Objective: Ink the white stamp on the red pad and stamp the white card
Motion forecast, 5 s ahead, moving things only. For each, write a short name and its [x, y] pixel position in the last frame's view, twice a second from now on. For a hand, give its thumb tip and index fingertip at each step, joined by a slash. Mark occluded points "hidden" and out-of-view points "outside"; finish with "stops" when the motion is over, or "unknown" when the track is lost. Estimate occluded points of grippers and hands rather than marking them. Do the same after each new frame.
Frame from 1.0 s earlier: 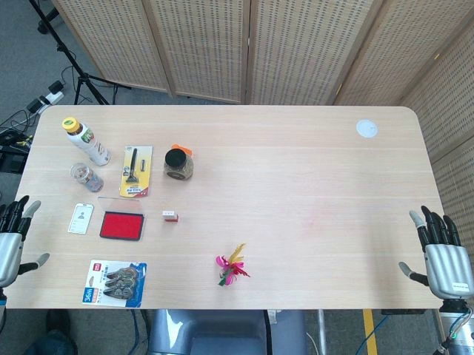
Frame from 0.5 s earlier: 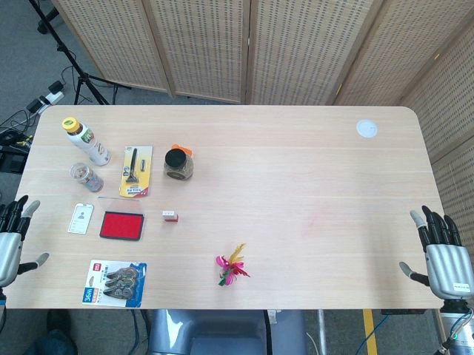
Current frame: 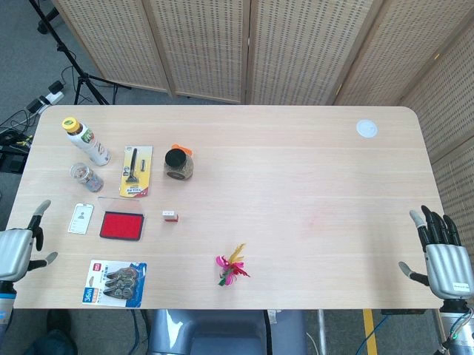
small white stamp with red end: [170, 216] [170, 216] [170, 216] [170, 216] [170, 216] [171, 215] [171, 214] [138, 212] [114, 220] stops
left robot hand: [56, 253]/[50, 201] [99, 232]/[99, 198] [136, 219]/[139, 199] [155, 217]/[158, 202] [165, 217]/[167, 207] [168, 216]/[170, 209] [166, 215]/[168, 210] [132, 215]/[135, 208] [109, 223]/[111, 216] stops
right robot hand: [400, 263]/[411, 212] [403, 261]/[415, 209] [405, 260]/[418, 208] [405, 259]/[418, 207] [405, 258]/[420, 206] [406, 257]/[422, 206] [406, 257]/[422, 206] [404, 259]/[418, 207] stops

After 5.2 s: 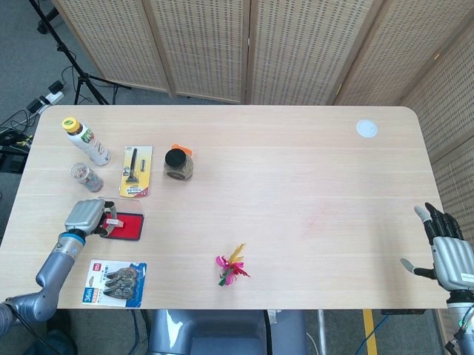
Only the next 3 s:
small white stamp with red end: [116, 223] [116, 223] [105, 219] [86, 236] [85, 243] stops
left robot hand: [113, 226]/[115, 219] [115, 226]/[117, 220] [101, 222]/[103, 215] [82, 239]/[82, 232] [80, 246]/[81, 239] stops

